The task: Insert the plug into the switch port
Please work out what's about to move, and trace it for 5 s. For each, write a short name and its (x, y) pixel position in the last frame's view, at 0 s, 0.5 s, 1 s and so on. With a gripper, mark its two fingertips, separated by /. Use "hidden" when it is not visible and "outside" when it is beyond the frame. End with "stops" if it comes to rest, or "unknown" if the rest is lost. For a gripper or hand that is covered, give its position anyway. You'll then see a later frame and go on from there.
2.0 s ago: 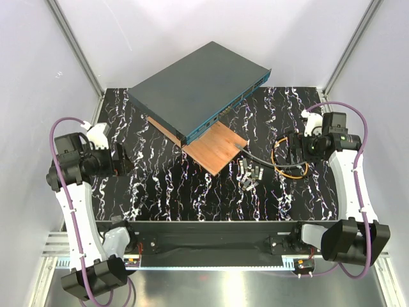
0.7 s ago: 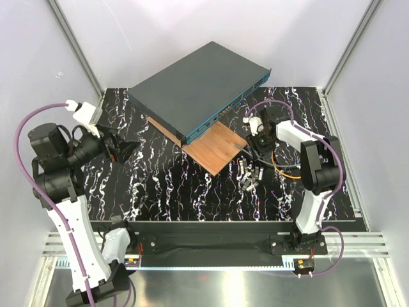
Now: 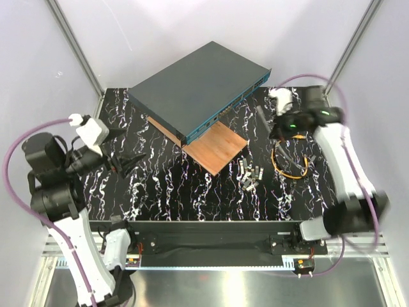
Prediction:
grey network cable: (282, 146) (269, 162) (260, 158) (258, 163) (257, 169) (256, 175) (268, 180) (278, 183) (285, 189) stops
robot's left gripper: (126, 130)/(145, 152) (132, 89)/(147, 124) (217, 118)/(216, 148) (230, 138)/(223, 158) (236, 140)/(230, 154) (234, 158)/(233, 161) (244, 168)/(243, 169) (254, 168)/(254, 169) (261, 170)/(261, 171) (260, 167)/(262, 171) (250, 165)/(252, 170)
robot's right gripper: (271, 137)/(271, 137) (266, 162)/(266, 162) (258, 160)/(258, 160) (254, 171)/(254, 171) (249, 175)/(249, 175) (249, 177)/(249, 175) (268, 181)/(276, 160) (271, 173)/(276, 157) (269, 169)/(272, 158) (271, 161)/(271, 161) (271, 162)/(271, 162)

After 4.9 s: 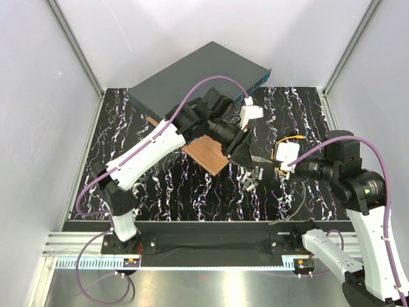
grey network cable: (288, 189) (288, 191) (290, 193) (294, 194) (297, 194) (296, 194) (294, 189) (296, 159) (298, 139) (292, 133) (289, 129)
robot's left gripper: (251, 165)/(253, 169) (250, 165)/(252, 169) (253, 165)/(253, 165) (258, 166)/(258, 166) (260, 163)/(260, 163) (259, 164)/(259, 164) (255, 152)/(257, 153) (209, 78)/(222, 90) (185, 83)/(196, 89) (186, 88)/(196, 92) (189, 90)/(198, 94)
robot's right gripper: (271, 161)/(271, 161) (269, 164)/(269, 164) (268, 166)/(268, 166) (266, 172)/(270, 157) (264, 166)/(265, 159) (266, 165)/(268, 158) (268, 157)/(268, 157) (285, 115)/(285, 115) (286, 94)/(286, 94) (281, 91)/(281, 91) (278, 87)/(278, 87)

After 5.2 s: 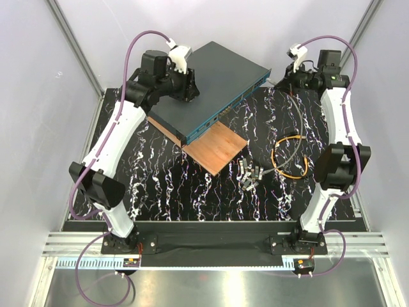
robot's left gripper: (190, 89)/(198, 93) (191, 89)/(199, 92) (191, 89)/(200, 92) (192, 88)/(200, 91) (193, 87)/(201, 90) (192, 87)/(201, 90) (193, 87)/(201, 90) (156, 64)/(171, 66) (164, 68)/(176, 68) (170, 68)/(176, 67) (171, 67)/(176, 67)
robot's right gripper: (275, 87)/(275, 87) (273, 85)/(273, 85) (272, 86)/(272, 86) (270, 89)/(270, 89) (271, 86)/(271, 86) (270, 87)/(270, 87) (269, 85)/(269, 85) stops

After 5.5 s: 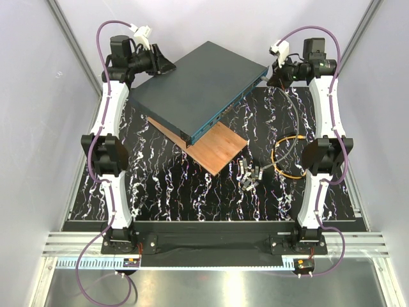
robot's left gripper: (172, 67)/(176, 67) (172, 67)/(176, 67) (172, 67)/(176, 67) (172, 67)/(176, 67) (173, 67)/(180, 67) (161, 56)/(177, 66) (210, 88)/(220, 114) (217, 103)/(224, 129) (208, 108)/(214, 126) (209, 109)/(214, 122) (209, 108)/(214, 121)

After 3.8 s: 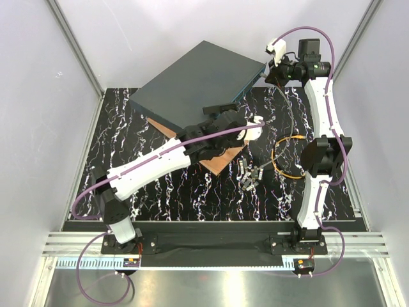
robot's left gripper: (212, 108)/(218, 132) (209, 108)/(214, 122) (209, 108)/(214, 122) (210, 108)/(215, 121) (210, 108)/(215, 121) (210, 107)/(216, 120) (212, 107)/(217, 120) (210, 107)/(216, 120) (204, 107)/(214, 126) (199, 107)/(213, 130) (202, 119)/(215, 143)
robot's right gripper: (265, 80)/(265, 80) (265, 78)/(265, 78) (264, 78)/(264, 78) (264, 76)/(264, 76) (265, 76)/(265, 76) (263, 74)/(263, 74) (256, 76)/(261, 71) (248, 92)/(259, 76) (283, 114)/(296, 103) (324, 132)/(334, 133) (304, 160)/(311, 162)

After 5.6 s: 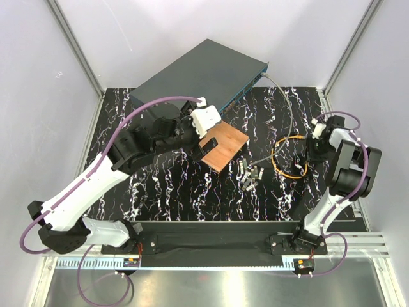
orange network cable: (288, 158) (296, 148) (308, 139) (311, 137) (307, 139) (316, 119) (296, 135) (274, 164) (278, 166) (283, 167) (285, 171)
black network cable: (295, 156) (297, 152) (305, 142) (307, 140) (300, 154) (300, 161) stops
robot's left gripper: (202, 122)/(215, 145) (202, 122)/(215, 145) (200, 119)/(216, 143) (202, 113)/(219, 137) (201, 114)/(218, 139) (202, 113)/(219, 137) (232, 101)/(244, 126) (263, 118)/(276, 133) (270, 122)/(281, 134) (277, 129)/(287, 138) (282, 134)/(290, 140)
robot's right gripper: (305, 163)/(310, 164) (314, 146)/(314, 146) (331, 119)/(331, 119) (336, 96)/(336, 96) (318, 135)/(318, 135) (343, 82)/(343, 82) (311, 104)/(311, 104) (291, 130)/(291, 130) (291, 132)/(291, 132) (291, 134)/(291, 134) (290, 138)/(290, 138)

